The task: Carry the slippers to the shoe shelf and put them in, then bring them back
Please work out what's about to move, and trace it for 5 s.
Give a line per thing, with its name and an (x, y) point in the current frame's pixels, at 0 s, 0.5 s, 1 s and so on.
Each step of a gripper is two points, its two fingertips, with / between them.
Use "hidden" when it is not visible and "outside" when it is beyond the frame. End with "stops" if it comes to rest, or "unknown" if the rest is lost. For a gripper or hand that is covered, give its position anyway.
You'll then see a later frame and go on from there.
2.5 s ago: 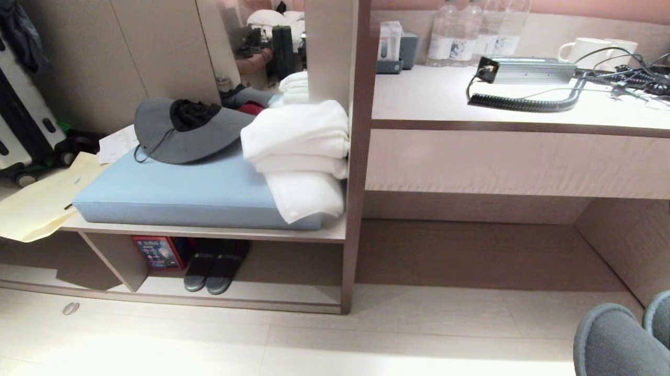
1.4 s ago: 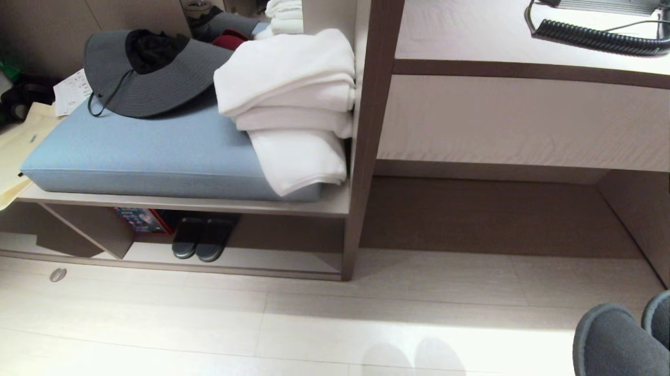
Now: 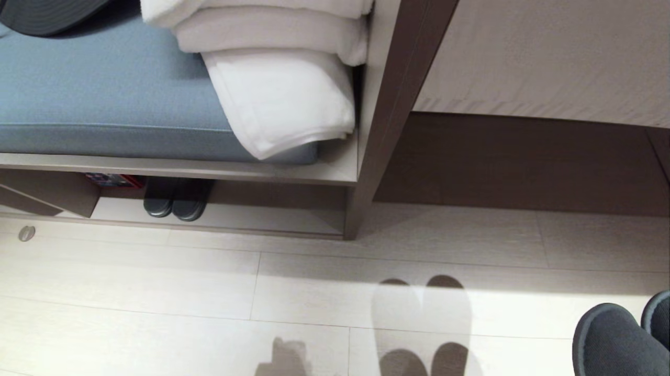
black slipper: (622, 349) (622, 349) (622, 349) (622, 349) (628, 345) (605, 318) (552, 288) (507, 283) (484, 265) (465, 244) (459, 232)
black slipper: (661, 324) (661, 324) (661, 324) (661, 324) (664, 316) (646, 281) (596, 260) (544, 263) (520, 248) (502, 228) (497, 222)
robot's right gripper: outside outside outside outside outside (669, 326)/outside (557, 246)/(558, 245) (511, 253)/(513, 252) (490, 236)/(492, 235) (466, 215)/(468, 214) (477, 211)/(478, 211)

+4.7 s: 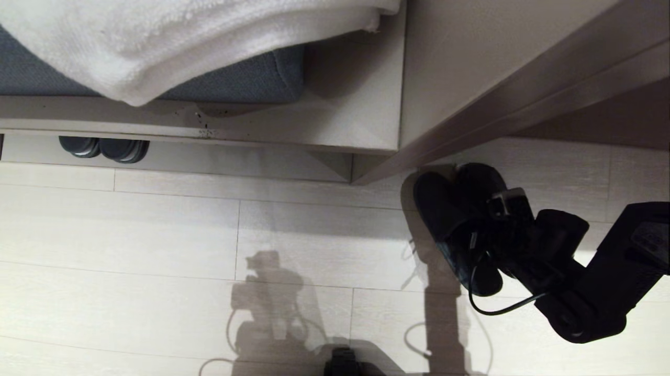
black slipper: (456, 234) (461, 230) (453, 235) (449, 257) (454, 277) (454, 254) (453, 249) (452, 249) stops
black slipper: (493, 219) (500, 224) (494, 228) (481, 223) stops
robot's right gripper: (470, 213)/(472, 213) (481, 215)/(483, 215) (471, 219)/(472, 219) (460, 233)/(484, 230) (461, 267)/(497, 258) (468, 251)/(512, 247) (469, 256)/(516, 251) (461, 263)/(509, 256) (453, 272)/(500, 271) (430, 255)/(473, 265) (425, 234)/(464, 249)

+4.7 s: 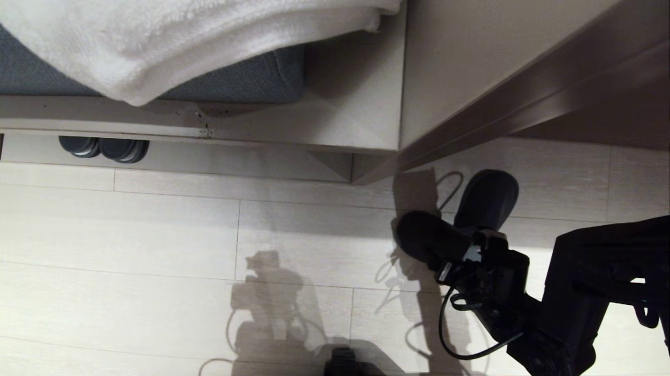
black slipper: (454, 248) (455, 241) (454, 232) (451, 229) (448, 227) (446, 228) (446, 228) (446, 228) (443, 227) (436, 221) (429, 221)
robot's right gripper: (428, 250)/(470, 262) (422, 225)/(461, 241) (432, 195)/(469, 217) (432, 222)/(472, 241) (426, 238)/(468, 255) (414, 231)/(454, 248) (409, 229)/(451, 244) (422, 229)/(467, 240) (408, 229)/(448, 239) (399, 219)/(436, 231) (386, 213)/(421, 230)

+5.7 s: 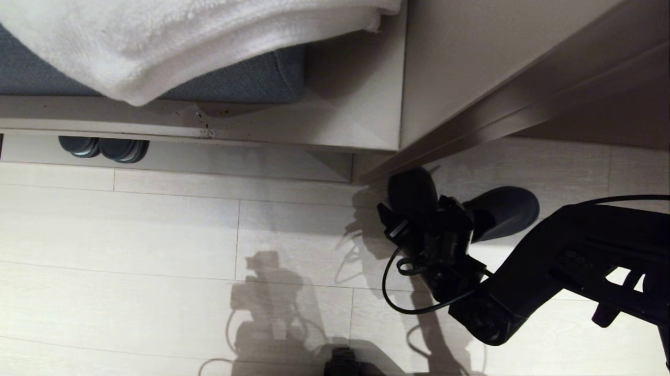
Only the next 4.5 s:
black slipper: (419, 222) (419, 222) (419, 222) (419, 222) (419, 222) (419, 222) (421, 222) (430, 216) (437, 211) (437, 209)
black slipper: (481, 220) (481, 220) (481, 220) (481, 220) (481, 220) (481, 220) (483, 219) (500, 217) (518, 213) (527, 206)
robot's right gripper: (381, 207)/(411, 230) (407, 217)/(446, 233) (451, 223)/(496, 237) (461, 216)/(509, 226) (470, 223)/(518, 233) (473, 221)/(520, 230) (495, 224)/(546, 231) (514, 226)/(566, 232) (539, 220)/(595, 223) (545, 200)/(601, 202)

